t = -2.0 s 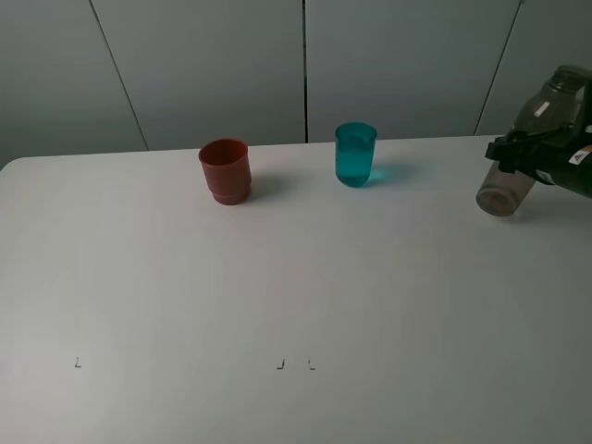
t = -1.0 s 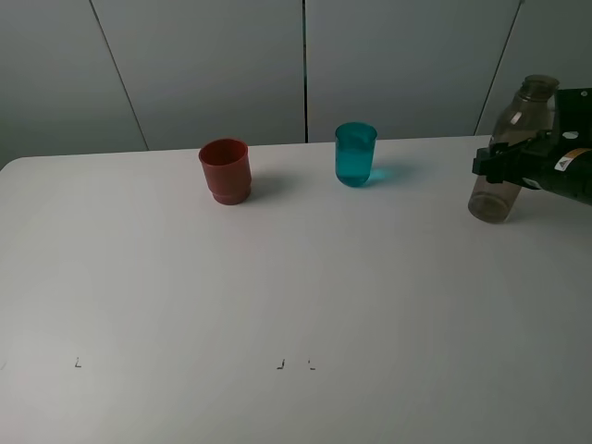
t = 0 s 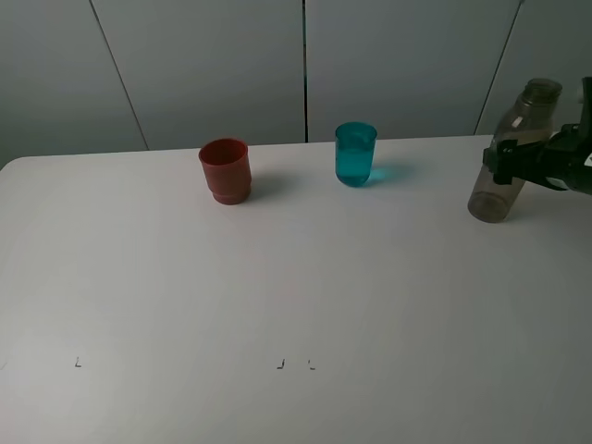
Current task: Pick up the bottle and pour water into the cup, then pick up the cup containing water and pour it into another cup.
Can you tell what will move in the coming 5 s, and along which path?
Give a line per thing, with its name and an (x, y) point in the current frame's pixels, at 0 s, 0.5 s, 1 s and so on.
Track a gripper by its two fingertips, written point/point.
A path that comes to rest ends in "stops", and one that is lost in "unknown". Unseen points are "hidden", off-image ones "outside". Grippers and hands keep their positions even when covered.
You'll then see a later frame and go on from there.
black robot gripper: (484, 158)/(551, 151) (516, 182)/(583, 172) (449, 196)/(513, 177) (369, 198)/(429, 172) (334, 182)/(392, 158) (328, 174)/(392, 160) (330, 173)/(395, 164) (323, 169)/(390, 160) stops

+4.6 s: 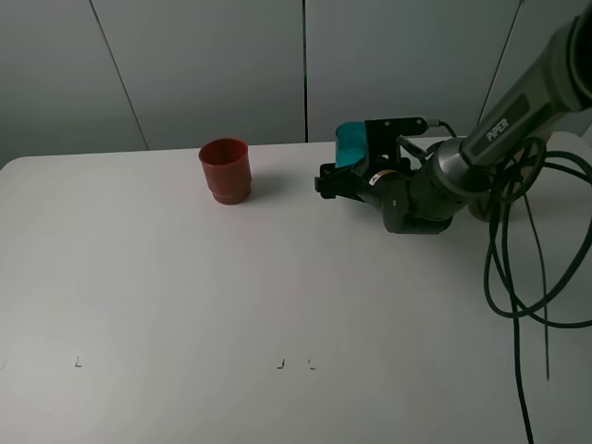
teal translucent cup: (355, 154) (355, 154) (355, 154) (355, 154) (355, 154) (355, 154) (356, 154) (354, 150) (338, 131) (321, 113) (308, 94)
black robot gripper: (321, 169)/(387, 162) (321, 167)/(386, 160) (323, 164)/(388, 159) (325, 161)/(389, 156) (325, 160)/(389, 155) (323, 158)/(386, 153) (325, 157)/(382, 151) (329, 153)/(373, 149) (314, 136)/(358, 130) (299, 120)/(342, 110) (285, 102)/(329, 91)

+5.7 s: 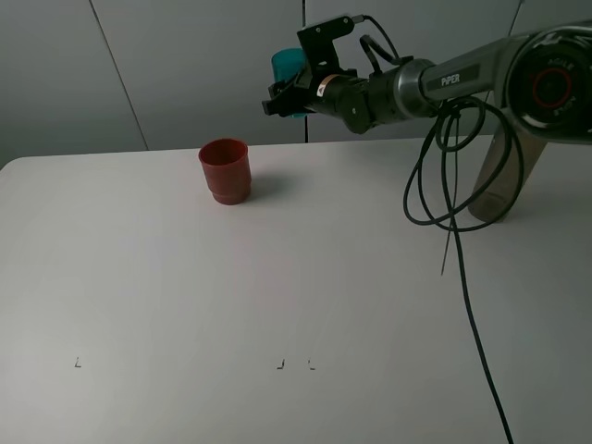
teal translucent cup: (294, 82) (274, 86) (264, 92) (264, 96) (264, 100) (262, 102) (260, 104) (258, 105) (257, 105) (255, 105) (251, 106)
black robot gripper: (272, 90)/(315, 79) (252, 96)/(294, 80) (247, 109)/(281, 80) (250, 116)/(277, 80) (253, 122)/(272, 80) (254, 125)/(266, 80) (255, 127)/(260, 81) (256, 128)/(256, 82) (256, 129)/(253, 82) (256, 129)/(251, 82) (255, 129)/(246, 83)

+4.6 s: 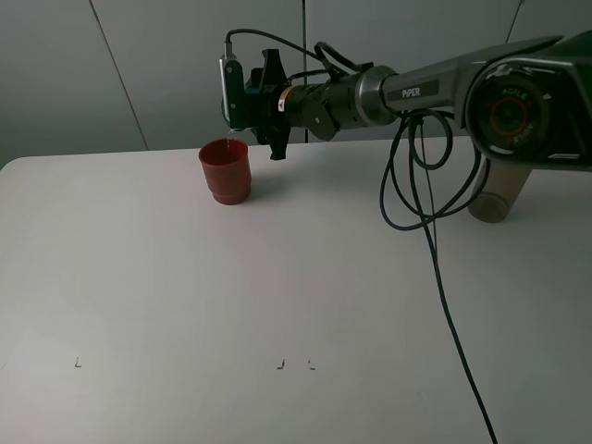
teal translucent cup: (254, 105) (250, 106) (248, 106) (246, 106) (244, 107) (241, 106) (239, 105) (242, 91) (247, 72) (260, 72) (302, 117)
black robot gripper: (256, 129)/(250, 82) (254, 129)/(244, 83) (255, 129)/(241, 84) (256, 128)/(236, 86) (257, 126)/(231, 88) (256, 123)/(225, 89) (255, 121)/(223, 89) (250, 113)/(234, 69) (240, 93)/(256, 51) (240, 84)/(283, 58) (278, 125)/(327, 107)

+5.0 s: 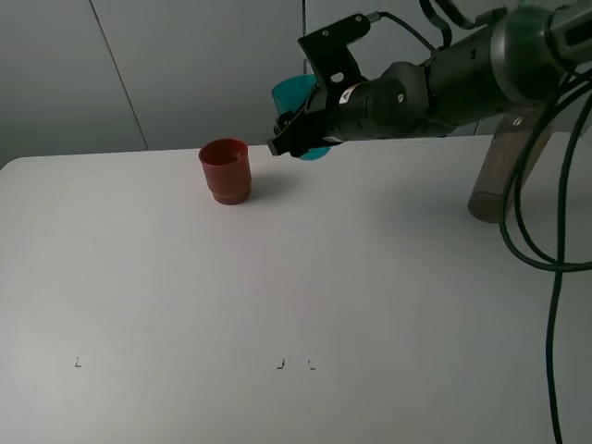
teal translucent cup: (302, 117) (344, 144) (359, 166) (355, 186) (352, 205) (351, 213) stops
black robot gripper: (278, 125)/(327, 107) (317, 154)/(368, 141) (332, 178)/(383, 164) (327, 197)/(378, 180) (323, 217)/(373, 196) (322, 226)/(372, 203) (319, 230)/(378, 203) (322, 234)/(382, 204) (361, 232)/(416, 199) outside outside

